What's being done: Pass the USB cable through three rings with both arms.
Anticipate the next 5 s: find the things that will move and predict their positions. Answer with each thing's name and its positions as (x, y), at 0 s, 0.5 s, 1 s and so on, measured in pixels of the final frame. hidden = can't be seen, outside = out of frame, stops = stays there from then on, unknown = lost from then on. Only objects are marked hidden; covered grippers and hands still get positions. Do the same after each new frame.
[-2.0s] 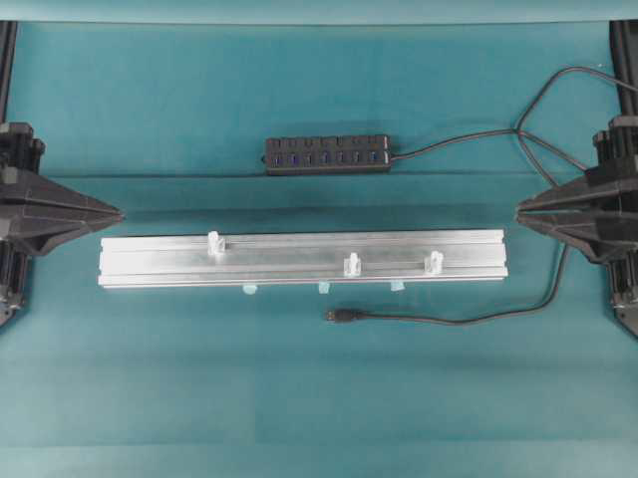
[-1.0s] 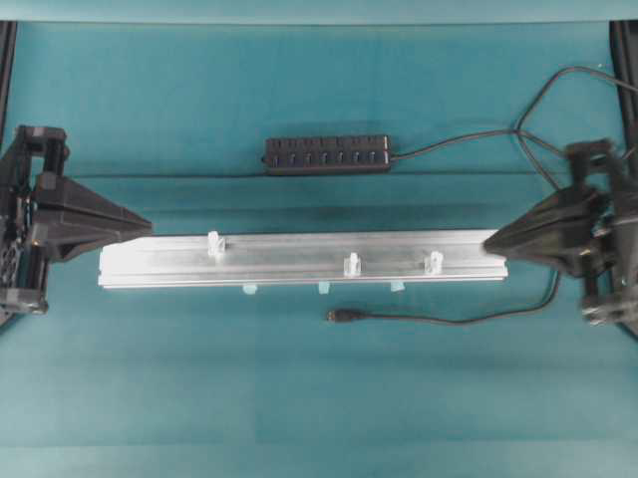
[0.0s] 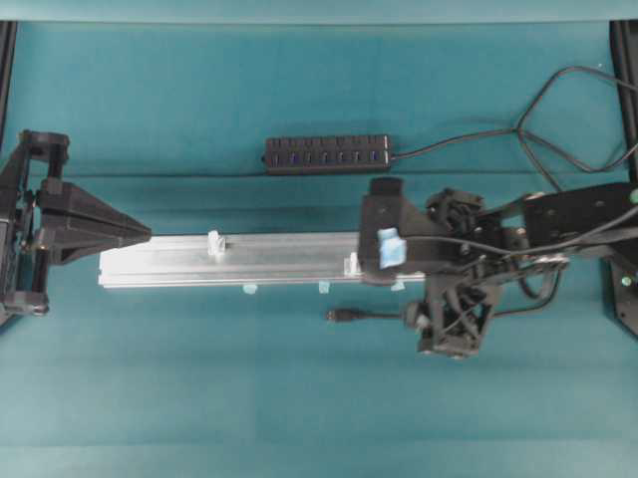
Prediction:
robot's right gripper: (413, 294) (402, 305) (397, 308) (391, 311) (385, 317) (381, 319) (380, 314) stops

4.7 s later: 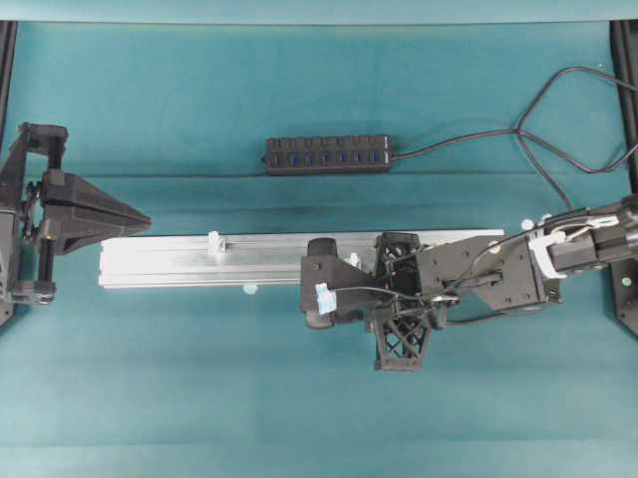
black USB cable: (546, 301) (555, 298) (563, 295) (574, 286) (589, 264) (601, 260) (606, 261) (609, 262) (606, 263) (601, 264) (597, 266)
robot's left gripper: (134, 223) (134, 223) (134, 221) (134, 221) (134, 218) (132, 218) (130, 215) (131, 215) (131, 215) (175, 208) (232, 205)
robot's right gripper: (380, 312) (379, 312) (396, 304) (431, 286) (482, 240) (511, 241) (507, 254) (504, 256) (490, 257) (468, 259) (463, 263)

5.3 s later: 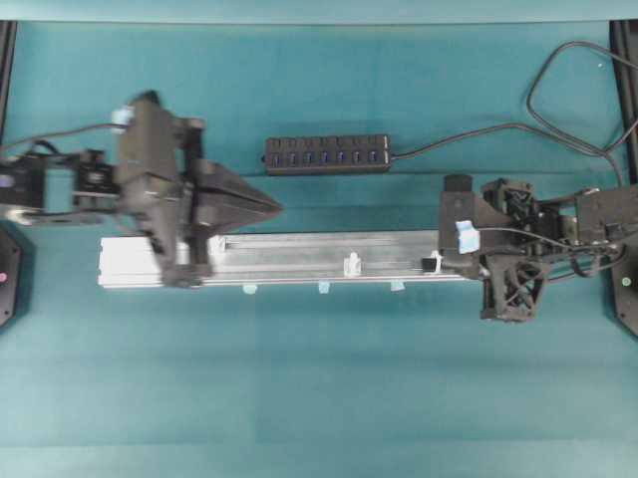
black USB cable: (594, 267) (590, 268) (586, 269) (586, 269) (586, 269) (586, 269) (586, 269) (585, 269) (577, 268) (571, 268) (567, 267)
robot's left gripper: (269, 211) (339, 218) (366, 229) (389, 244) (405, 255) (408, 262) (409, 262) (408, 262) (397, 260) (379, 257) (382, 247)
robot's right gripper: (467, 268) (463, 266) (458, 264) (458, 264) (457, 264) (456, 264) (455, 264) (463, 265) (464, 258) (451, 249) (424, 249)

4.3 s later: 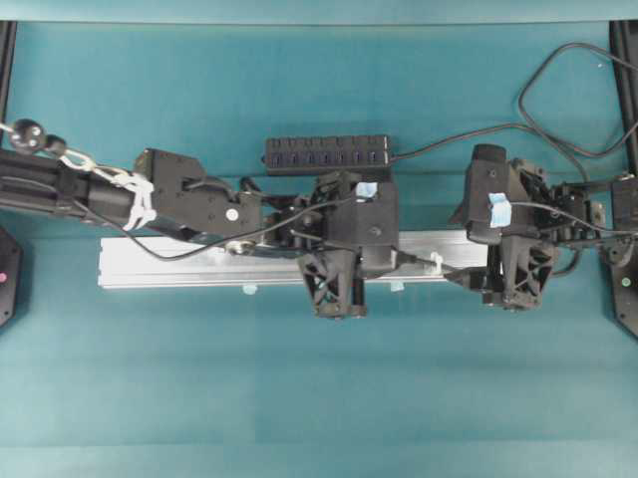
black USB cable: (572, 268) (568, 268) (564, 267) (560, 267) (566, 273) (566, 275) (562, 275) (556, 274) (550, 272) (546, 268) (541, 263)
robot's left gripper: (387, 258) (381, 248) (382, 246) (374, 245) (331, 228) (290, 227) (272, 227) (262, 227) (262, 227) stops
robot's right gripper: (461, 250) (431, 249) (414, 251) (411, 253) (417, 257) (414, 259) (405, 267) (391, 264) (380, 262) (380, 266) (364, 267)

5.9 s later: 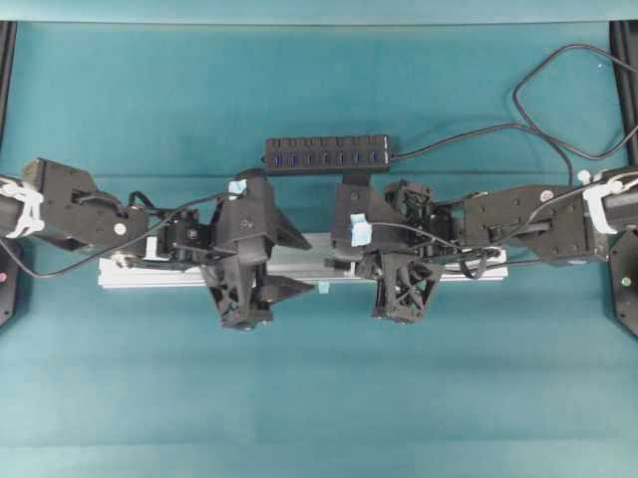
black USB cable: (534, 261) (534, 261) (534, 261) (534, 261) (534, 261) (531, 259) (528, 258) (510, 250) (507, 249) stops
robot's left gripper: (303, 268) (328, 269) (331, 263) (331, 265) (330, 266) (329, 266) (315, 267) (284, 264) stops
robot's right gripper: (365, 268) (366, 268) (365, 269) (365, 268) (365, 268) (365, 269) (376, 270) (370, 260) (336, 253) (323, 257) (318, 261)

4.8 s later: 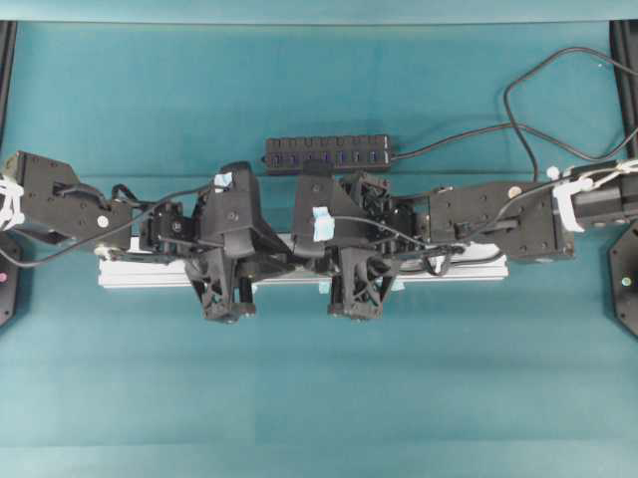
black USB cable: (504, 249) (502, 250) (501, 253) (483, 250) (471, 249) (465, 248) (460, 248) (450, 246) (443, 247) stops
robot's left gripper: (283, 261) (282, 259) (261, 253) (188, 250) (148, 246) (145, 245) (143, 243) (97, 236) (87, 236) (87, 235) (112, 241)
robot's right gripper: (317, 261) (317, 261) (318, 261) (295, 253) (279, 232) (270, 234) (267, 237) (251, 236) (241, 237) (241, 242) (227, 244)

